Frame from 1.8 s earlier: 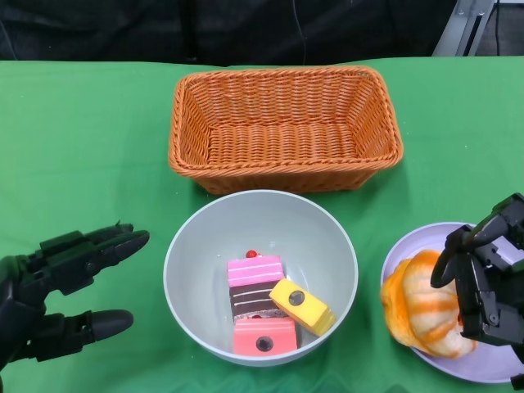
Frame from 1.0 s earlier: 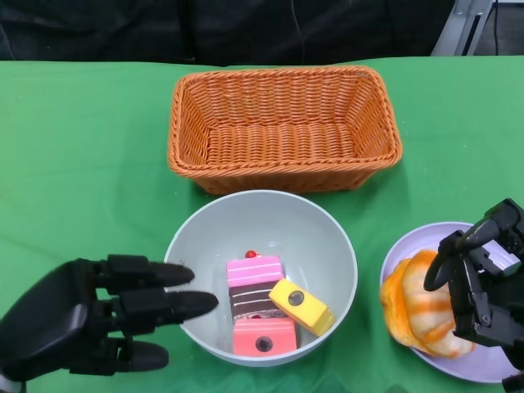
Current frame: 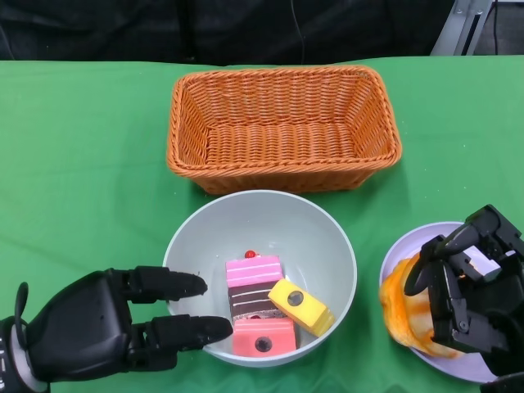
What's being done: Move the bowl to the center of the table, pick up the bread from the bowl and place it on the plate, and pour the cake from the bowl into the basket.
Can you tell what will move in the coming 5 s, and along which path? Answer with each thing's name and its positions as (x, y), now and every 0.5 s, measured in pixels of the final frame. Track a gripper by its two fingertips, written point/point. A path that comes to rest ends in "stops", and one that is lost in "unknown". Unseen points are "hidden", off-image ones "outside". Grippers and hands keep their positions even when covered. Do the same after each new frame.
pale grey-blue bowl: (260, 278) (260, 278) (260, 278) (262, 276) (261, 276) (261, 276) (261, 275) (261, 274) (264, 273) (273, 273) (278, 271)
yellow cake slice: (302, 307) (302, 307) (302, 307) (302, 307) (302, 307) (302, 307) (303, 303) (305, 298) (309, 295) (317, 294) (323, 292)
coral red cake slice: (264, 338) (264, 338) (264, 338) (264, 337) (263, 337) (263, 337) (267, 335) (271, 333) (277, 332) (286, 332) (291, 330)
brown chocolate cake slice: (257, 300) (257, 300) (257, 300) (258, 299) (257, 299) (257, 299) (258, 298) (258, 298) (262, 297) (270, 298) (276, 296)
pink striped cake slice: (255, 269) (255, 269) (255, 269) (256, 268) (256, 268) (256, 268) (254, 267) (252, 267) (254, 267) (262, 267) (268, 266)
left gripper: (176, 360)/(232, 328) (181, 359)/(237, 331) (187, 356)/(238, 335) (192, 337)/(233, 315) (192, 332)/(227, 315) (192, 330)/(224, 316) (197, 337)/(230, 323) (202, 343)/(237, 331) (208, 347)/(242, 336) (217, 348)/(245, 337) (223, 347)/(245, 337)
right gripper: (428, 255)/(409, 294) (425, 255)/(404, 294) (415, 261)/(396, 300) (410, 262)/(391, 303) (404, 265)/(386, 306) (403, 266)/(384, 308) (404, 266)/(385, 308) stops

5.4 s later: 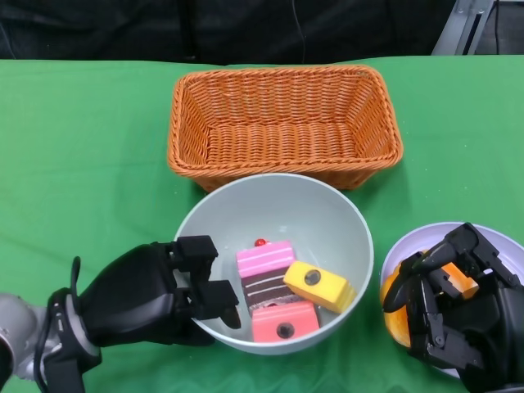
pale grey-blue bowl: (273, 264) (266, 228) (271, 199) (290, 175) (312, 151) (314, 137) (323, 120) (327, 99) (330, 98) (329, 87) (326, 72)
yellow cake slice: (319, 287) (316, 249) (325, 213) (344, 182) (360, 124) (360, 109) (367, 95) (365, 76) (362, 78) (356, 67) (351, 52)
coral red cake slice: (284, 323) (284, 289) (296, 255) (307, 227) hidden hidden hidden hidden hidden hidden hidden
brown chocolate cake slice: (271, 289) (264, 256) (274, 231) (292, 209) hidden hidden hidden hidden hidden hidden hidden
pink striped cake slice: (265, 258) (255, 226) (264, 202) (283, 187) (301, 168) hidden hidden hidden hidden hidden hidden
left gripper: (215, 338)/(237, 327) (215, 313)/(227, 307) (224, 290)/(233, 271) (244, 267)/(247, 230) (265, 240)/(266, 186) (276, 218)/(273, 157) (284, 195)/(290, 136) (292, 167)/(300, 108) (302, 161)/(309, 100) (308, 145)/(313, 82) (312, 127)/(311, 62)
right gripper: (405, 270)/(386, 310) (406, 270)/(387, 309) (406, 270)/(387, 309) (403, 270)/(384, 310) (404, 270)/(386, 309) (401, 270)/(382, 310) (398, 269)/(379, 308) (396, 269)/(377, 307) (395, 270)/(375, 308) stops

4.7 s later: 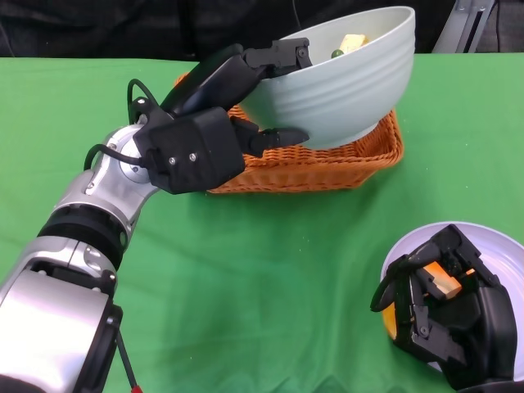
pale grey-blue bowl: (327, 79) (325, 66) (324, 68) (322, 70) (320, 64) (317, 52) (321, 43) (326, 34) (323, 35) (319, 36) (318, 34)
yellow cake slice: (354, 59) (350, 47) hidden hidden hidden hidden hidden hidden hidden hidden hidden
left gripper: (309, 135)/(314, 72) (314, 122)/(309, 56) (313, 110)/(300, 49) (312, 99)/(292, 42) (310, 82)/(283, 30) (307, 61)/(274, 15) (310, 41)/(270, 8) (313, 22)/(266, 2) (304, 12)/(258, 1) (295, 2)/(250, 0) (291, 2)/(246, 0)
right gripper: (394, 271)/(374, 309) (394, 272)/(374, 311) (394, 272)/(375, 311) (394, 272)/(375, 312) (395, 271)/(376, 311) (397, 269)/(378, 308) (400, 267)/(382, 307) (404, 266)/(386, 307) stops

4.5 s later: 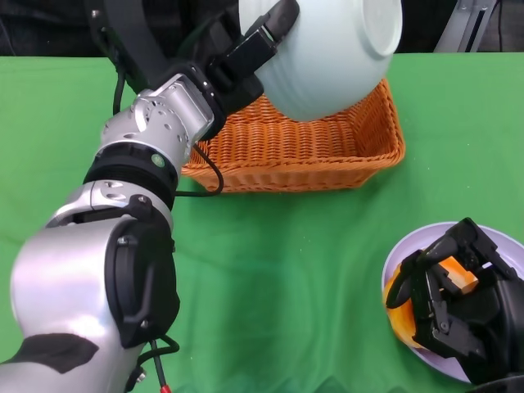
pale grey-blue bowl: (319, 36) (318, 34) (316, 32) (314, 30) (302, 16) (286, 4) (256, 10) (233, 42) (235, 82) (232, 153) (226, 222)
striped croissant: (445, 296) (445, 296) (445, 296) (445, 296) (449, 291) (452, 287) (455, 286) (455, 292) (453, 311) (450, 316) (448, 313)
golden orange bread: (414, 305) (414, 305) (414, 305) (414, 305) (420, 302) (426, 300) (432, 297) (432, 298) (424, 308) (418, 310) (415, 309)
left gripper: (295, 2)/(250, 0) (291, 2)/(246, 0) (287, 1)/(242, 0) (282, 0)/(237, 0) (264, 0)/(224, 0) (246, 0)/(209, 0) (229, 21)/(190, 6) (212, 121)/(186, 50) (210, 187)/(208, 154) (198, 261)/(208, 252) (181, 312)/(193, 309)
right gripper: (408, 266)/(390, 307) (407, 266)/(389, 307) (406, 266)/(388, 307) (405, 266)/(387, 307) (413, 257)/(395, 297) (422, 249)/(402, 287) (429, 241)/(409, 279) (433, 237)/(414, 274) stops

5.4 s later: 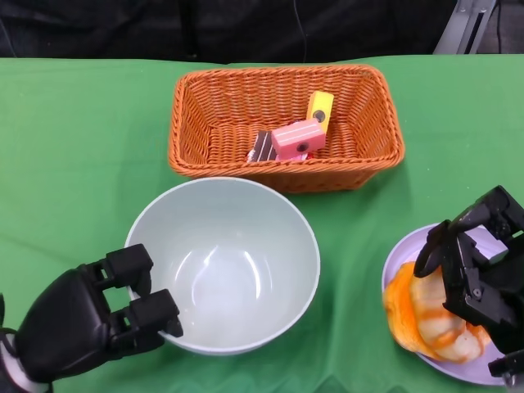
pale grey-blue bowl: (223, 265) (222, 260) (215, 264) (216, 278) (216, 271) (215, 264) (208, 262) (208, 264) (208, 264) (205, 265) (205, 260)
left gripper: (168, 337)/(179, 336) (179, 337)/(194, 334) (190, 355)/(209, 350) (185, 368)/(208, 364) (186, 376)/(219, 334) (187, 383)/(231, 304) (178, 385)/(221, 288) (165, 385)/(208, 277) (171, 334)/(181, 229) (146, 295)/(141, 236) (130, 286)/(120, 257)
right gripper: (435, 237)/(417, 276) (437, 247)/(418, 285) (437, 250)/(419, 288) (436, 251)/(418, 290) (435, 253)/(417, 292) (434, 255)/(416, 294) (432, 254)/(415, 293) (431, 254)/(414, 293) (429, 255)/(412, 295) (433, 255)/(415, 295) (435, 254)/(418, 294)

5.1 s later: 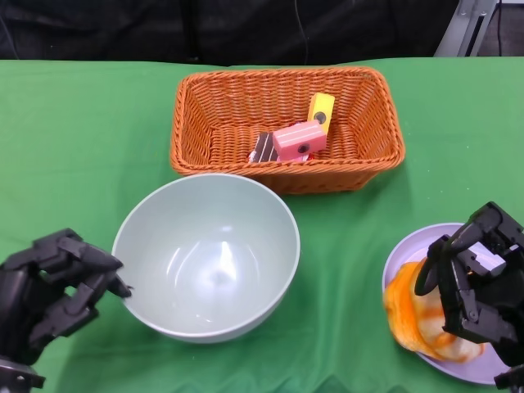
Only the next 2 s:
pale grey-blue bowl: (206, 258) (190, 249) (187, 245) (192, 245) (197, 245)
left gripper: (130, 294)/(122, 265) (154, 316)/(149, 288) (167, 325)/(164, 295) (173, 324)/(170, 292) (180, 323)/(175, 289)
right gripper: (435, 254)/(418, 294) (420, 257)/(406, 300) (408, 259)/(395, 304) (398, 261)/(385, 308) (387, 263)/(374, 311)

